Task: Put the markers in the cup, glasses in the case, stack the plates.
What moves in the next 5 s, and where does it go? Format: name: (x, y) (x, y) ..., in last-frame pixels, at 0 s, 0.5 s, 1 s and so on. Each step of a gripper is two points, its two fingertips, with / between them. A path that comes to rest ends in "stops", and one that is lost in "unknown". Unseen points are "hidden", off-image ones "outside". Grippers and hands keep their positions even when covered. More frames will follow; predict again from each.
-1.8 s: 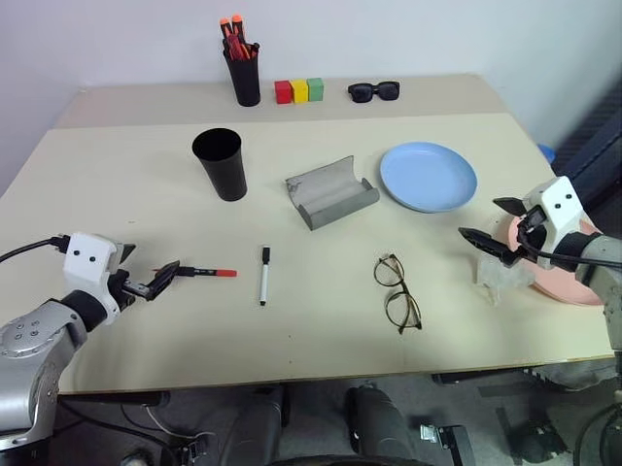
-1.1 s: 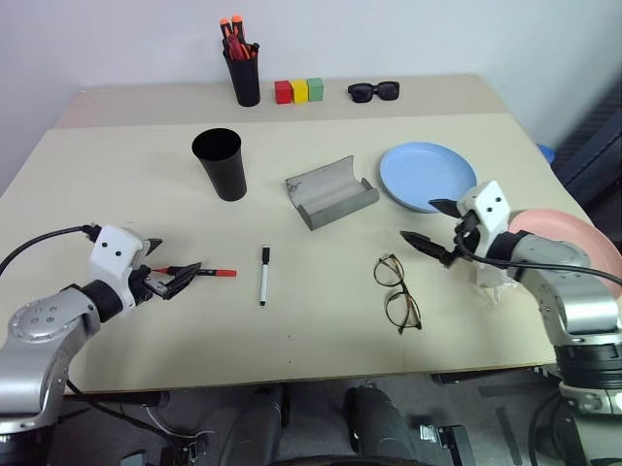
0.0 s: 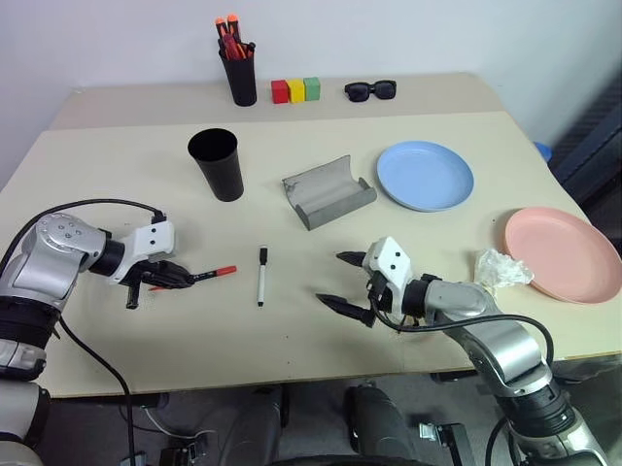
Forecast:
red and black marker: (193, 279) (202, 179) (211, 80) (210, 78) (209, 101) hidden hidden (212, 159) (212, 159) (212, 159) hidden
white marker with black cap: (263, 276) (263, 276) (263, 276) (263, 276) (263, 276) (263, 276) (263, 276) (263, 276) (257, 271) (264, 198) (213, 75)
left gripper: (191, 275)/(194, 282) (199, 183)/(205, 187) (208, 90)/(215, 91) (207, 87)/(214, 87) (209, 109)/(217, 108) (196, 102)/(225, 103) (201, 112)/(251, 130) (239, 216)/(271, 254) (255, 262)/(263, 264) (262, 191)/(270, 194) (209, 74)/(217, 73)
right gripper: (335, 255)/(315, 295) (342, 210)/(313, 245) (349, 165)/(311, 195) (344, 157)/(305, 185) (340, 157)/(302, 187) (339, 158)/(301, 188) (363, 181)/(334, 219) (375, 186)/(351, 227) (372, 197)/(350, 237) (360, 217)/(340, 257) (317, 170)/(284, 205)

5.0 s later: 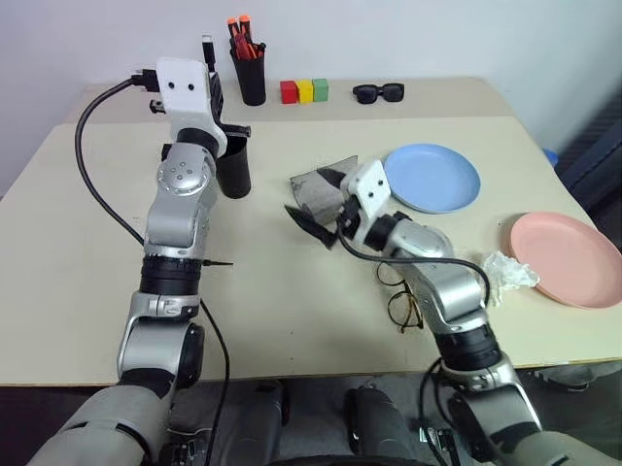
white marker with black cap: (213, 75) (215, 98) hidden hidden hidden hidden hidden hidden hidden hidden hidden
grey glasses case: (330, 193) (330, 193) (330, 193) (330, 193) (330, 193) (329, 192) (321, 209) (308, 239) (305, 245) stops
tortoiseshell eyeglasses: (398, 293) (398, 293) (398, 293) (398, 293) (398, 293) (398, 293) (398, 293) (398, 293) (398, 293) (398, 293) (349, 254)
left gripper: (209, 74)/(217, 73) (211, 93)/(219, 93) (202, 98)/(230, 95) (229, 109)/(271, 115) (315, 172)/(340, 196) (328, 208)/(338, 220) (320, 220)/(325, 232) (304, 233)/(308, 258) (286, 255)/(292, 285) (274, 279)/(281, 311) (238, 262)/(252, 289)
right gripper: (317, 170)/(284, 205) (317, 163)/(281, 195) (317, 164)/(282, 196) (329, 171)/(297, 206) (374, 203)/(349, 243) (390, 217)/(366, 257) (399, 227)/(374, 262) (412, 238)/(386, 267) (415, 261)/(390, 282) (406, 279)/(394, 288) (352, 246)/(349, 250)

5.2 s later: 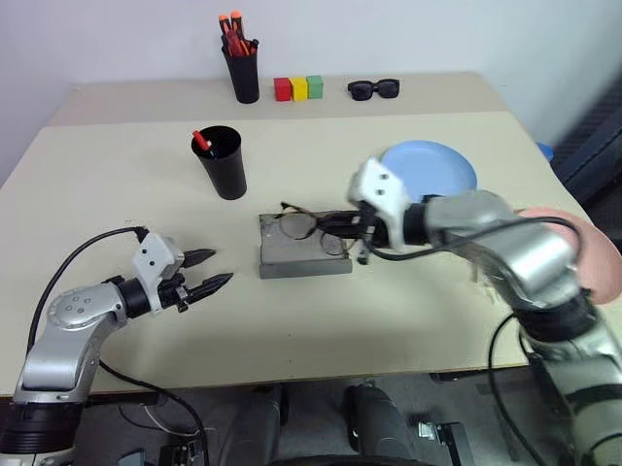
grey glasses case: (305, 245) (305, 245) (306, 245) (308, 246) (308, 246) (308, 246) (307, 248) (307, 256) (306, 268) stops
tortoiseshell eyeglasses: (316, 229) (303, 236) (304, 251) (310, 252) (310, 252) (310, 252) (308, 255) (306, 260) (306, 262) hidden hidden
left gripper: (217, 251)/(234, 274) (227, 251)/(246, 274) (244, 231)/(259, 248) (279, 193)/(283, 196) (306, 206)/(308, 210) (296, 195)/(299, 198) (297, 199)/(299, 203) (304, 219)/(306, 223) (302, 248)/(305, 252) (296, 263)/(299, 268) (298, 249)/(301, 252)
right gripper: (319, 220)/(316, 224) (305, 229)/(302, 233) (316, 239)/(310, 253) (342, 230)/(329, 269) (386, 239)/(366, 277) (386, 228)/(365, 265) (380, 230)/(360, 267) (381, 228)/(360, 263) (390, 218)/(367, 250) (408, 204)/(389, 227) (425, 194)/(420, 201)

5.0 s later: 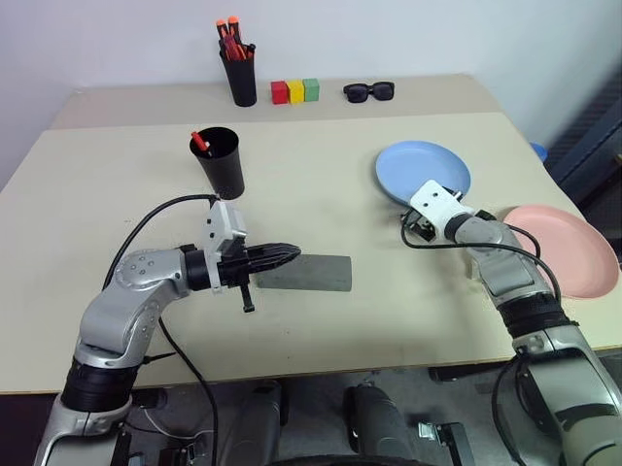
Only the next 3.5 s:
blue plate: (423, 175) (449, 164) (553, 212) (574, 248) (573, 255) stops
crumpled white tissue: (504, 274) (504, 274) (504, 274) (504, 274) (504, 274) (504, 273) (517, 261) (569, 227)
left gripper: (298, 249)/(301, 252) (312, 257)/(314, 261) (356, 279)/(358, 283) (364, 284)/(365, 288) stops
right gripper: (425, 194)/(420, 201) (441, 197)/(437, 202) (538, 249)/(534, 256) (566, 250)/(538, 274) (547, 254)/(507, 280) (520, 264)/(480, 286) (519, 258)/(512, 264) (568, 230)/(561, 236)

